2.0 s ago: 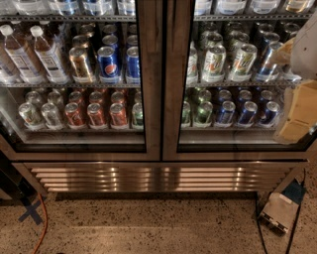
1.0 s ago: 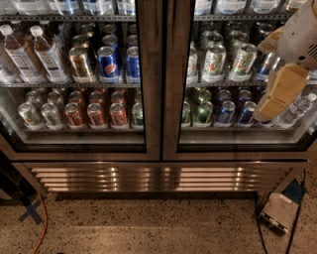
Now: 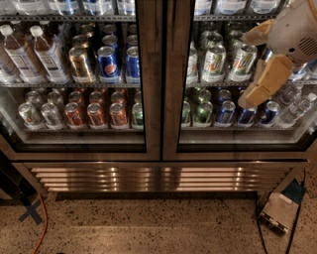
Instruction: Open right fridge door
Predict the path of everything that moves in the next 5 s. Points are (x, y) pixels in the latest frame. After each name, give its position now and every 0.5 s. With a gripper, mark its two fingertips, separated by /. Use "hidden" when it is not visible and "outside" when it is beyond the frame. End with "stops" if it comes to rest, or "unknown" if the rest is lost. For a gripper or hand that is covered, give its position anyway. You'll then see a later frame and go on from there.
robot gripper: (242, 38)/(240, 104) (232, 32)/(230, 96) (226, 30)/(222, 95) (205, 26)/(204, 85) (200, 23)/(200, 80) (195, 18)/(195, 75) (193, 15)/(194, 72) (192, 13)/(194, 71) (190, 13)/(193, 72) (186, 12)/(192, 71) (179, 11)/(186, 69)

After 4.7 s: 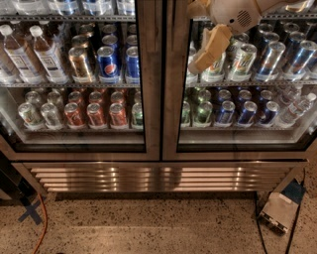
robot gripper: (184, 11)/(190, 70) (176, 11)/(184, 68) (174, 11)/(181, 67) (172, 13)/(176, 66) (170, 16)/(171, 55) (170, 18)/(168, 43) (170, 18)/(169, 36) (170, 18)/(170, 34) (170, 19)/(172, 32) (170, 19)/(173, 29) (170, 20)/(173, 27)

